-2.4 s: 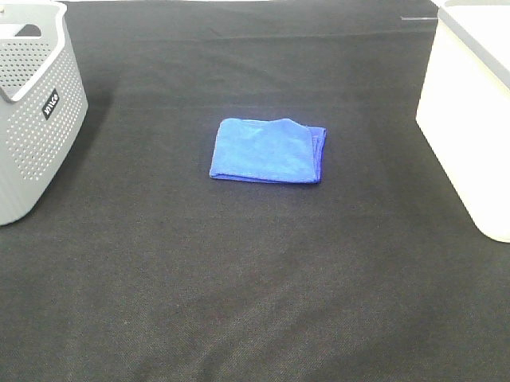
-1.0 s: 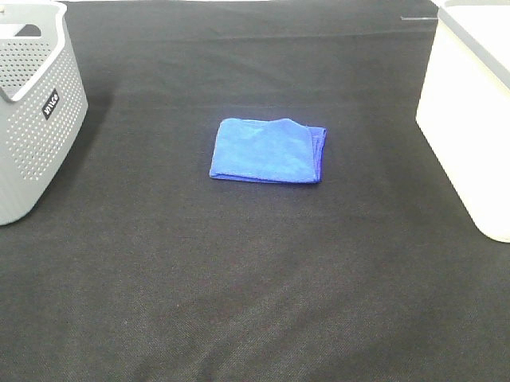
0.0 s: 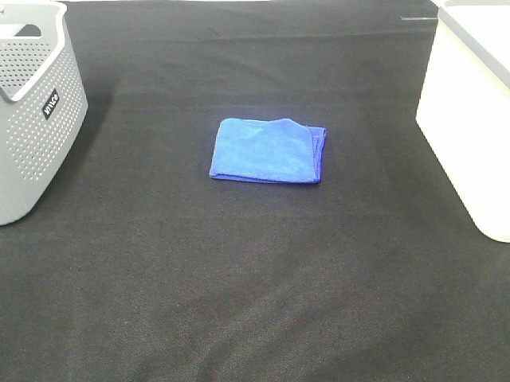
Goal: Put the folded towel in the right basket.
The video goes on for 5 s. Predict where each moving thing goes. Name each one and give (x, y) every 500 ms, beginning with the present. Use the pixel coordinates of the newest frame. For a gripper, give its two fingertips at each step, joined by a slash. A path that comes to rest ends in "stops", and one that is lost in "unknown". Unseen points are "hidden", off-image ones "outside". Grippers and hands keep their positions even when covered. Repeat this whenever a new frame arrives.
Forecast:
folded blue towel: (268, 150) (268, 150) (268, 150) (268, 150) (268, 150) (268, 150) (268, 150) (268, 150) (268, 150) (267, 150) (255, 150)
black robot gripper: outside outside outside outside outside (316, 25)/(382, 46) (300, 86)/(358, 106) (291, 129)/(343, 147) (286, 143)/(336, 159) (273, 142)/(323, 156) (262, 155)/(279, 156)

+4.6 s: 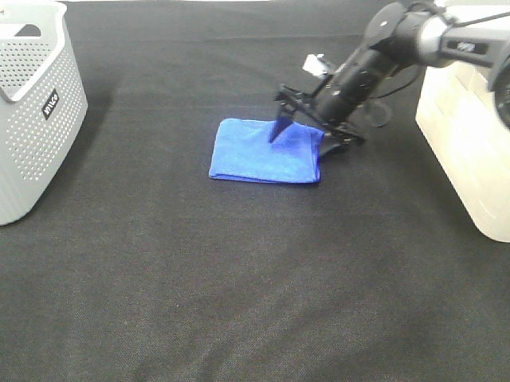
folded blue towel: (267, 150) (253, 150) (262, 141) (346, 11) (504, 24) hidden hidden hidden hidden hidden hidden
black robot gripper: (271, 142)/(320, 156) (261, 155)/(273, 154) (266, 131)/(276, 131) outside outside outside outside outside outside outside outside

